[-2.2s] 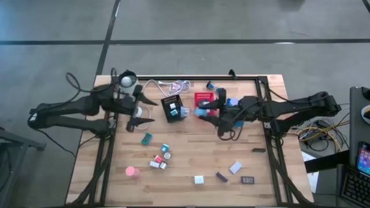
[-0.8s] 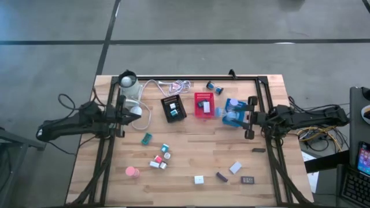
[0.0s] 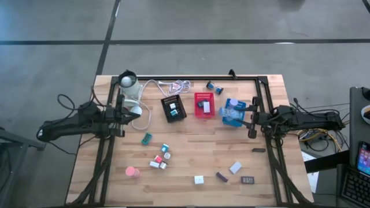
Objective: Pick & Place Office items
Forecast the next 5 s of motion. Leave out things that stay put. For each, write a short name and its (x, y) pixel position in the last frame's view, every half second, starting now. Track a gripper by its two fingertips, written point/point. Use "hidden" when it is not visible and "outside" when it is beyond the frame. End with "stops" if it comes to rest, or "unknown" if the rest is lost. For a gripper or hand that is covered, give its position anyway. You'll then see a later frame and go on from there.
clear container with blue cap: (231, 113) (230, 114) (230, 114) (233, 109) (237, 101) (242, 93) (251, 95) (245, 104) (239, 101) (236, 102) (234, 104)
robot's right gripper: (235, 119)/(236, 111) (234, 120)/(235, 113) (234, 120)/(235, 113) (234, 120)/(235, 113) (237, 109)/(239, 101) (242, 98)/(246, 90) (254, 101)/(257, 94) (246, 110)/(248, 104) (245, 108)/(247, 102) (242, 108)/(243, 102) (238, 111)/(239, 105)

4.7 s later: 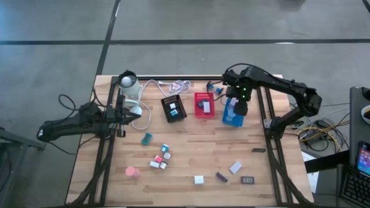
clear container with blue cap: (234, 102) (235, 106) (237, 108) stops
robot's right gripper: (239, 109)/(241, 103) (238, 112)/(239, 106) (237, 114)/(237, 108) (236, 113)/(237, 106) (236, 113)/(237, 105) (243, 113)/(245, 104) (232, 96)/(233, 91) (232, 97)/(232, 96) (236, 103)/(236, 103) (239, 106)/(239, 105) (239, 104)/(239, 104)

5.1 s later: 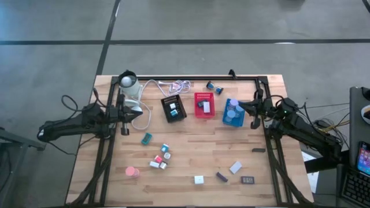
robot's right gripper: (239, 104)/(239, 104) (239, 105)/(239, 105) (235, 109)/(235, 108) (234, 108)/(234, 108) (233, 96)/(233, 96) (227, 92)/(227, 92) (220, 110)/(220, 110) (230, 123)/(230, 123) (230, 126)/(230, 126) (227, 136)/(227, 136) (228, 154)/(225, 147)

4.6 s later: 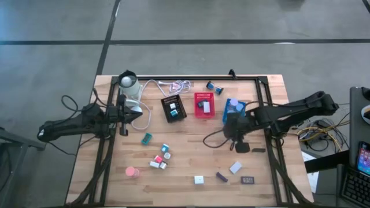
robot's right gripper: (228, 139)/(228, 138) (228, 157)/(225, 148) (227, 169)/(221, 158) (228, 178)/(223, 165) (224, 183)/(215, 171) (224, 184)/(214, 173) (226, 184)/(215, 172) stops

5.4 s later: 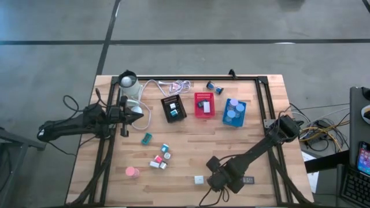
dark purple box: hidden hidden (208, 133) (217, 121) (228, 108) (229, 107) (231, 107) (235, 107) (238, 107) stops
robot's right gripper: (225, 182)/(216, 173) (223, 181)/(215, 172) (210, 157)/(205, 145) (218, 120)/(217, 108) (228, 114)/(227, 103) (229, 112)/(229, 101) (231, 112)/(232, 101) (234, 113)/(235, 102) (238, 113)/(240, 102) stops

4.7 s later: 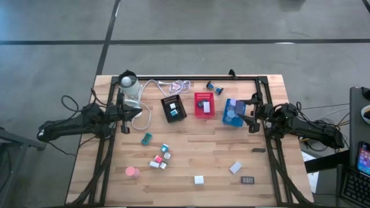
dark purple box: (239, 107) (239, 107) (236, 105) (232, 101) (227, 98) (218, 99) (208, 102) (201, 104) stops
robot's right gripper: (238, 113)/(239, 102) (237, 113)/(239, 101) (236, 112)/(238, 101) (233, 111)/(236, 100) (225, 103)/(229, 93) (212, 102)/(215, 91) (206, 100)/(207, 89) (202, 105)/(202, 95) (199, 108)/(200, 99) (199, 107)/(200, 97) (201, 104)/(202, 94)

